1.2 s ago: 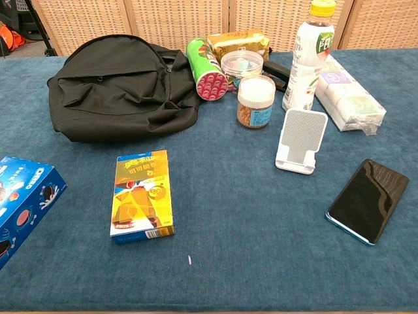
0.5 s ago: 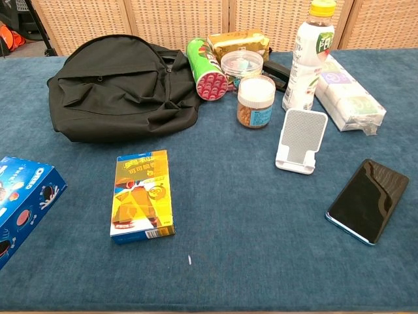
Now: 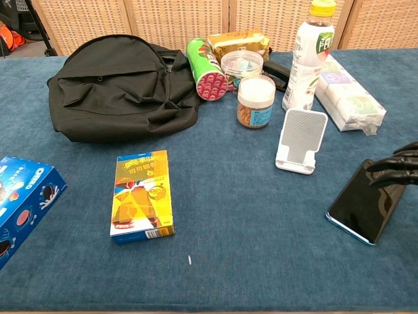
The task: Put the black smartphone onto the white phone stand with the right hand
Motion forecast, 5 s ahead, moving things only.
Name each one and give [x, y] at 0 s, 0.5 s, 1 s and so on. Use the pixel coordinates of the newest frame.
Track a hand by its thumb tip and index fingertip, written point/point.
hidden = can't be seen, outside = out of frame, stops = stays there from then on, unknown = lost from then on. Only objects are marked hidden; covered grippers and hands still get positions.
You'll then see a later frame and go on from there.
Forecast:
black smartphone: [368, 201] [368, 201] [368, 201] [367, 201] [368, 201] [379, 199] [381, 159] [353, 80] [322, 65] [320, 70] [316, 86]
right robot hand: [417, 219]/[370, 184] [417, 219]/[355, 186] [417, 219]/[340, 191] [417, 219]/[333, 193] [416, 221]/[330, 194] [410, 223]/[338, 189] [406, 181]/[343, 149] [383, 95]/[319, 66] [355, 71]/[292, 31] [349, 79]/[281, 41] [348, 92]/[277, 59]

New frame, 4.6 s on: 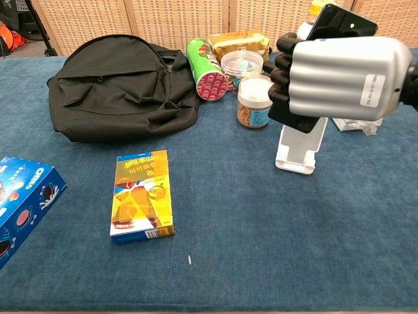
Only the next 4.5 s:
black smartphone: [321, 71] [315, 89] [311, 105] [315, 113] [317, 117] [312, 120] [314, 117] stops
right robot hand: [349, 82]/[280, 44] [348, 94]/[277, 62] [346, 107]/[274, 79] [348, 118]/[274, 92] [345, 119]/[272, 100] [340, 120]/[254, 111] [342, 118]/[244, 113] [341, 119]/[244, 112] [345, 116]/[250, 107] [363, 95]/[272, 78]

